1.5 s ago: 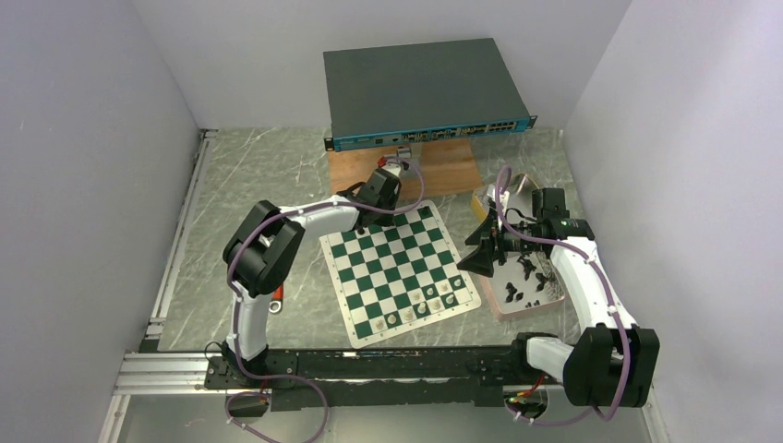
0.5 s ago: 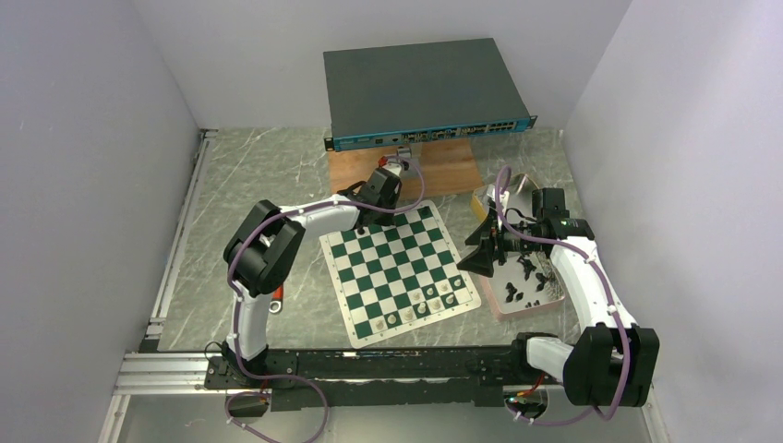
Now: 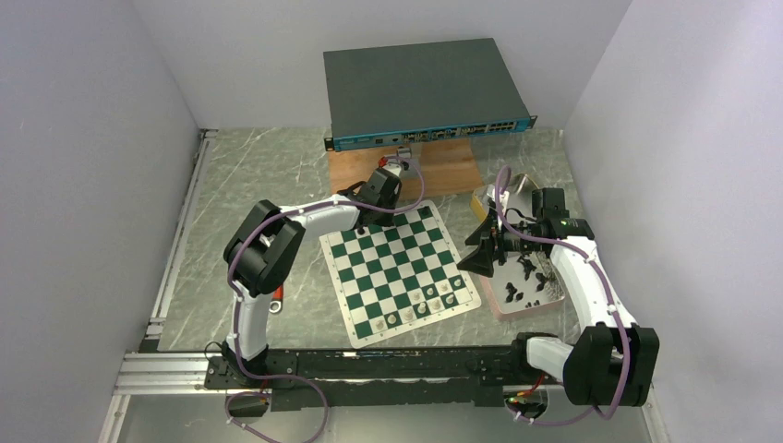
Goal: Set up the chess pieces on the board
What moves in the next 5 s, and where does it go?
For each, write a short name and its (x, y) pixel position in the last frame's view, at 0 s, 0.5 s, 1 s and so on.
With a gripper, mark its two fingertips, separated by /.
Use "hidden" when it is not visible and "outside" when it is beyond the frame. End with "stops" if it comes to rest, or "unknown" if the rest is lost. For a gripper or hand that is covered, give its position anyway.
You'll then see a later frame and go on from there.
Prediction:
robot's left gripper: (386, 218)/(390, 219) (379, 220)/(396, 224) (378, 219)/(406, 229) (367, 226)/(397, 242) (341, 230)/(371, 244) (340, 236)/(370, 251) (342, 240)/(371, 255) (342, 242)/(372, 257) stops
robot's right gripper: (457, 265)/(465, 242) (457, 265)/(465, 243) (459, 269)/(466, 245) (481, 258)/(495, 235) (489, 258)/(507, 239) (509, 258)/(529, 250) (521, 271)/(534, 267) (507, 266)/(517, 262) (496, 250)/(505, 248) (489, 252)/(497, 250) (486, 254)/(494, 252)

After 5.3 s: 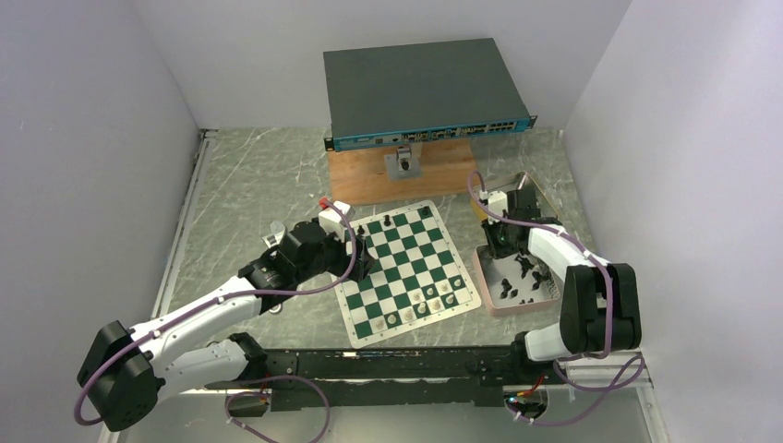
black chess piece: hidden hidden hidden hidden hidden hidden hidden hidden (507, 267) (505, 266) (480, 265)
robot's left gripper: (346, 247)/(375, 261) (350, 250)/(377, 264) (358, 248)/(384, 263) (359, 248)/(384, 263) (359, 248)/(385, 264) (359, 248)/(384, 264) (358, 248)/(383, 265) (357, 250)/(382, 266) (357, 250)/(382, 266) (363, 251)/(386, 268) (387, 254)/(403, 271)
robot's right gripper: (490, 253)/(492, 252) (492, 255)/(494, 255) (500, 278)/(501, 277) (503, 277)/(503, 275) (502, 271)/(503, 269) (504, 275)/(504, 263) (493, 267)/(503, 257) (495, 267)/(507, 260) (504, 270)/(510, 267) (504, 266)/(509, 263) (482, 267)/(484, 261)

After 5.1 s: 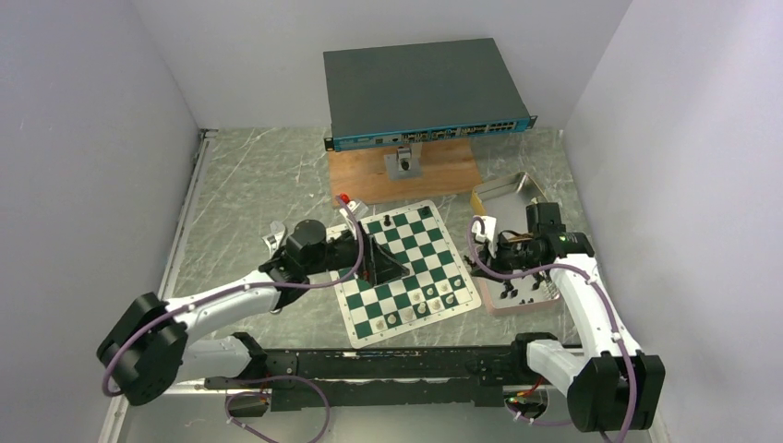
black chess piece: (470, 264) (458, 272) (453, 277) (452, 278) hidden hidden hidden hidden hidden hidden hidden
robot's left gripper: (395, 257)/(408, 271) (428, 268)/(441, 273) (442, 272)/(456, 276) (444, 273)/(455, 277) (451, 275)/(453, 276) (450, 274)/(452, 275) (416, 252)/(419, 254) (378, 239)/(382, 241) (374, 224)/(378, 225) stops
robot's right gripper: (471, 272)/(472, 266) (458, 278)/(458, 272) (457, 286)/(456, 279) (456, 288)/(455, 281) (456, 288)/(455, 282) (456, 297)/(454, 272) (459, 292)/(459, 262) (461, 284)/(465, 255) stops

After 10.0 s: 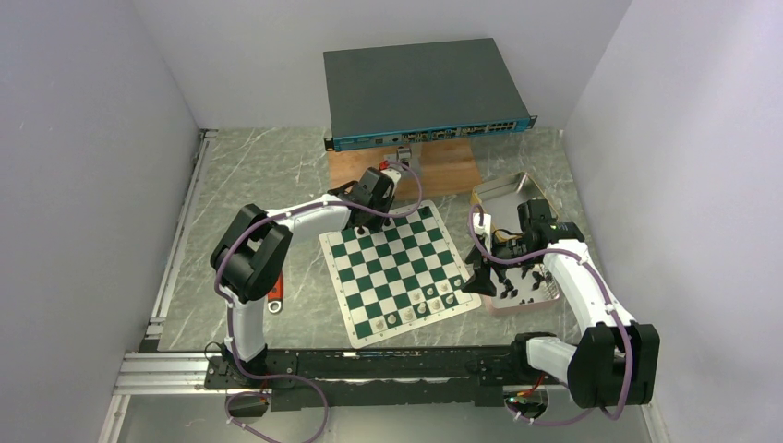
robot's left gripper: (370, 219)/(379, 223) (367, 219)/(383, 227) (355, 222)/(378, 233) (341, 228)/(370, 241) (342, 231)/(371, 245) (342, 235)/(371, 249) stops
robot's right gripper: (462, 288)/(465, 262) (462, 288)/(465, 262) (471, 279)/(478, 253) (490, 272)/(506, 253) (512, 270)/(529, 260) (523, 267)/(531, 264) (521, 262)/(530, 259) (514, 262)/(519, 259) stops

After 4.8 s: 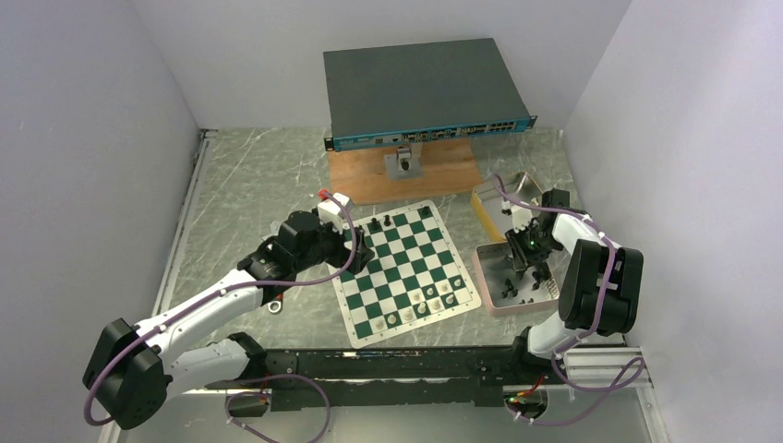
black chess piece: (522, 268) (513, 263) (504, 257) (496, 259) (489, 259) (486, 259) (486, 259) (482, 259) (468, 256) (417, 252) hidden
robot's left gripper: (346, 238)/(373, 253) (357, 240)/(380, 257) (391, 247)/(404, 263) (435, 260)/(446, 263) (465, 254)/(476, 251) (477, 255)/(486, 252) (480, 256)/(485, 255) (483, 255)/(484, 255) (471, 253)/(471, 253) (417, 249)/(417, 249) (352, 242)/(352, 242)
robot's right gripper: (515, 268)/(522, 265) (514, 265)/(515, 264) (509, 264)/(510, 263) (500, 269)/(501, 267) (495, 267)/(496, 265) (492, 267)/(493, 265) (492, 267)/(492, 265) (492, 267)/(492, 266) (493, 267)/(494, 266) (502, 264)/(503, 263) (504, 267)/(505, 266)

